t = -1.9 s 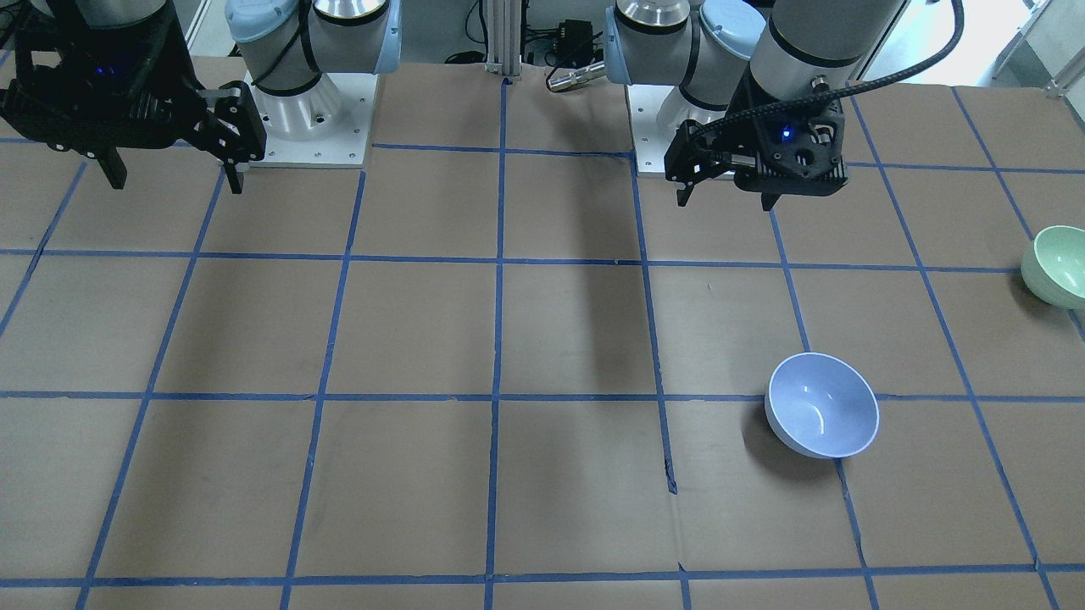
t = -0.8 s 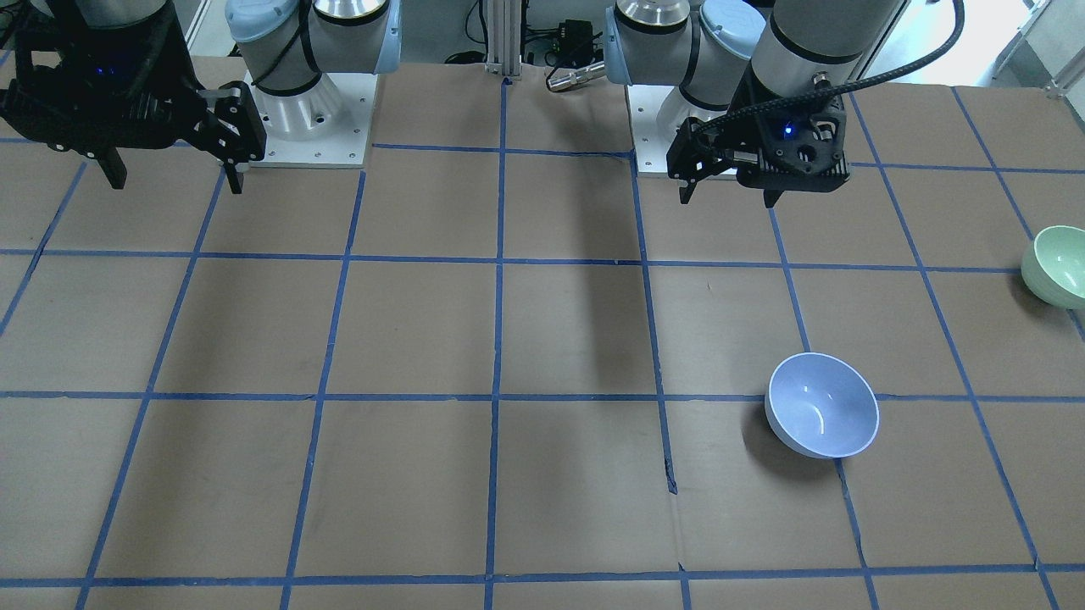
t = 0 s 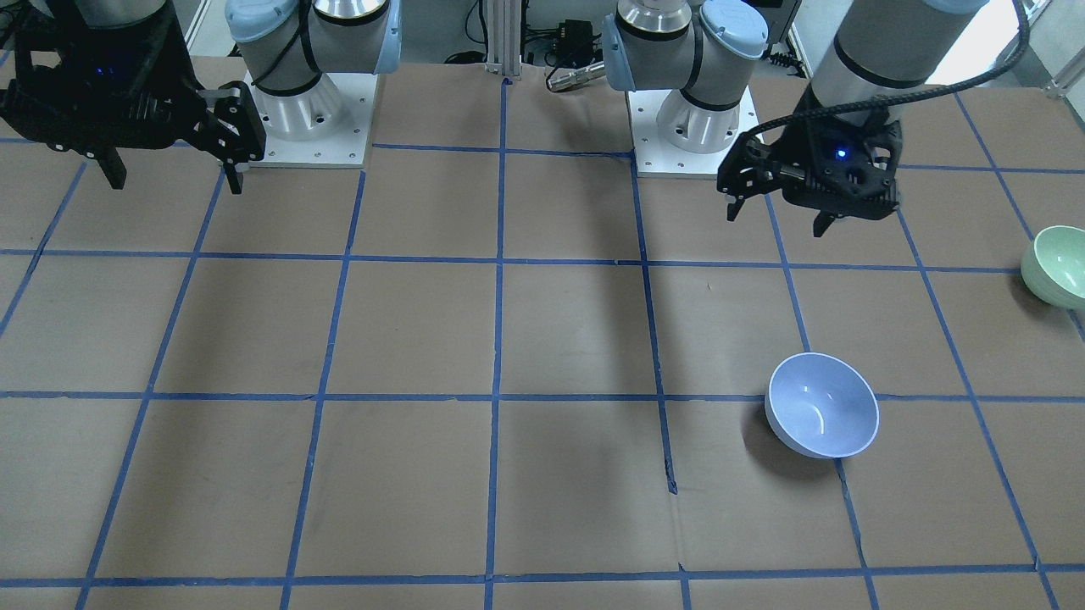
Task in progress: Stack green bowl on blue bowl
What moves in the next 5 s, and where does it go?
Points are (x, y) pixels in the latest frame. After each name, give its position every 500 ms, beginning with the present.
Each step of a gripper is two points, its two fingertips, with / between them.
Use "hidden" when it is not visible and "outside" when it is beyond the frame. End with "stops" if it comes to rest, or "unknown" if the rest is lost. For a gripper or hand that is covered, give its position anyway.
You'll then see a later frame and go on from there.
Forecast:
robot's left gripper: (811, 231)/(733, 217) (921, 249)/(844, 223) (1027, 241)/(957, 204) (1073, 244)/(1012, 200) (1079, 246)/(1030, 203) (1075, 245)/(1036, 202) (1075, 256)/(1039, 215) (1071, 261)/(1037, 221) (1063, 270)/(1030, 230) (1056, 273)/(1025, 234) (1050, 258)/(1040, 246)

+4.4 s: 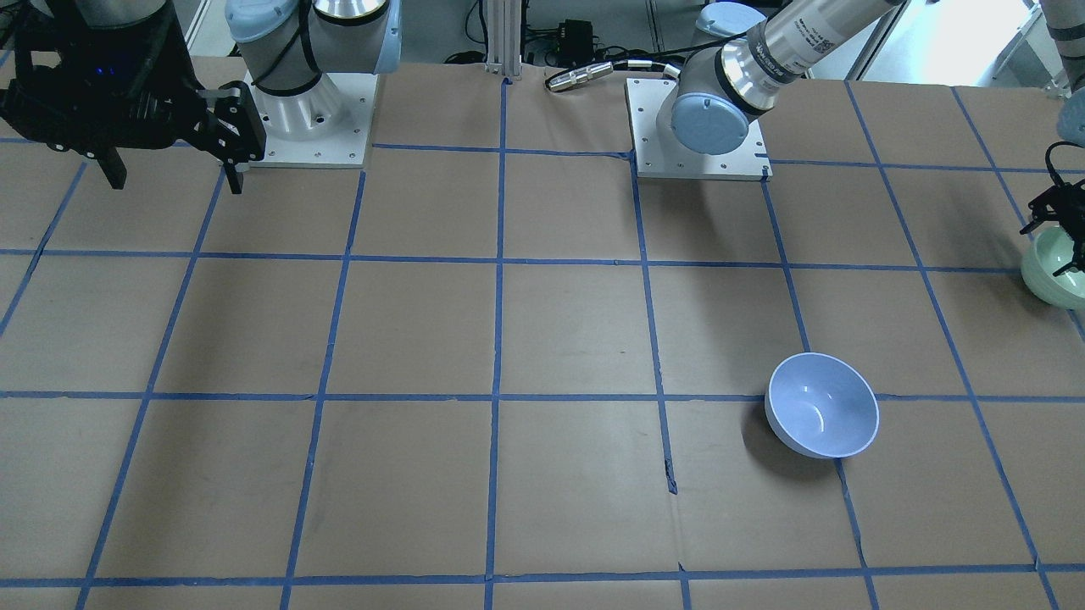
green bowl: (1063, 266) (1067, 270) (1070, 273) (1072, 276) (1077, 291) (1083, 307) (1067, 343) (1041, 387) (961, 405) (873, 414) (859, 408)
robot's left gripper: (1056, 273)/(1025, 234) (1051, 260)/(1039, 245) (1046, 253)/(1044, 250) (1046, 250)/(1043, 246) (1053, 251)/(1050, 249) (1065, 268)/(1063, 266) (1073, 306)/(1071, 303) (1010, 346)/(1007, 343) (876, 368)/(873, 365) (825, 370)/(822, 367) (811, 365)/(809, 362)

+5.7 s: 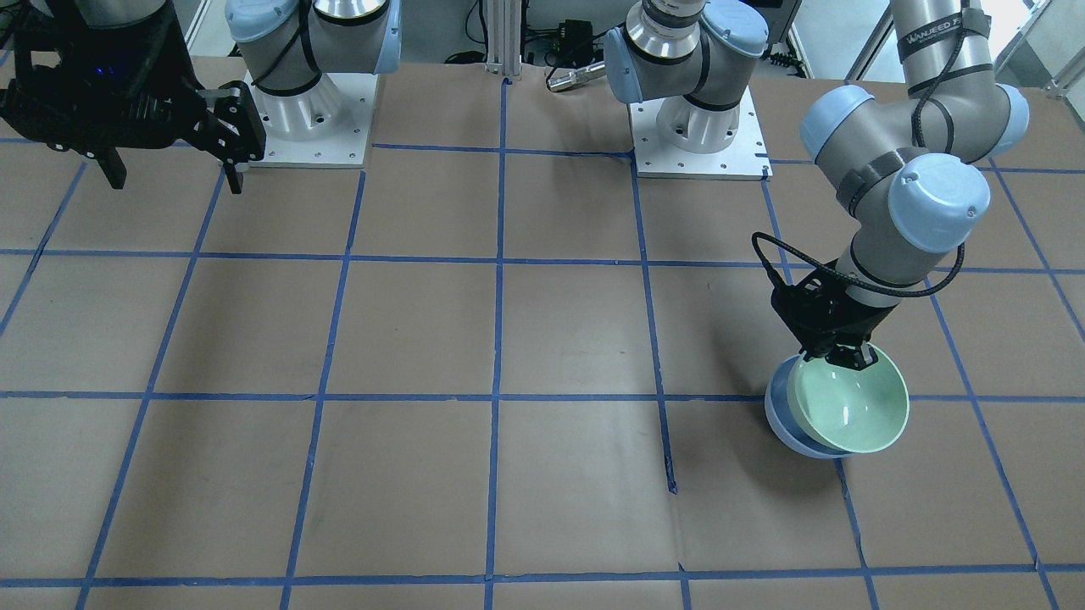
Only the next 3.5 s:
robot's left gripper: (807, 356)/(805, 354) (812, 360)/(799, 344) (849, 352)/(792, 310) (847, 315)/(776, 293) (826, 285)/(750, 278) (787, 240)/(708, 233) (781, 214)/(703, 208) (778, 215)/(700, 212)

